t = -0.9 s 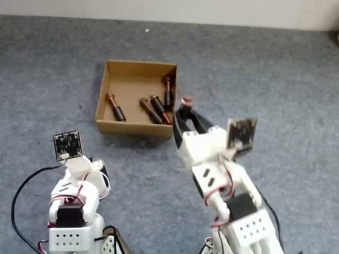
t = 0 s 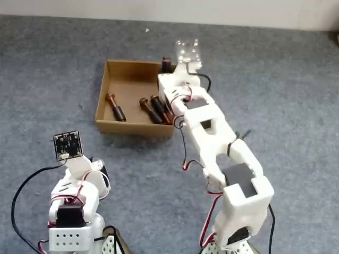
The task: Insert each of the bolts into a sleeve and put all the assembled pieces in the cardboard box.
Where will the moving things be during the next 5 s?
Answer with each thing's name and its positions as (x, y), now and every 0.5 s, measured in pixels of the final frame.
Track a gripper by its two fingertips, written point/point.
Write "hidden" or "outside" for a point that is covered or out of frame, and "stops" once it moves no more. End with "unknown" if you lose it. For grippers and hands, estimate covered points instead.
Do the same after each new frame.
copper bolt in black sleeve: (166, 69) hidden (157, 99) (155, 101) stops
left gripper: (86, 169)/(91, 167) (86, 169)/(91, 167) (86, 169)/(91, 167) (86, 169)/(91, 167) (86, 169)/(91, 167) (86, 169)/(90, 168) (85, 169)/(90, 169) (85, 174)/(90, 174) (84, 182)/(89, 183) (84, 186)/(88, 186) (84, 186)/(88, 186)
right gripper: (161, 72)/(172, 71) (163, 88)/(175, 86) (165, 99)/(180, 96) (170, 110)/(183, 107) (187, 128)/(198, 126) (202, 148)/(210, 147) (208, 154)/(212, 154) (208, 163)/(212, 163) (209, 172)/(213, 172) (209, 176)/(213, 176) (209, 176)/(213, 176)

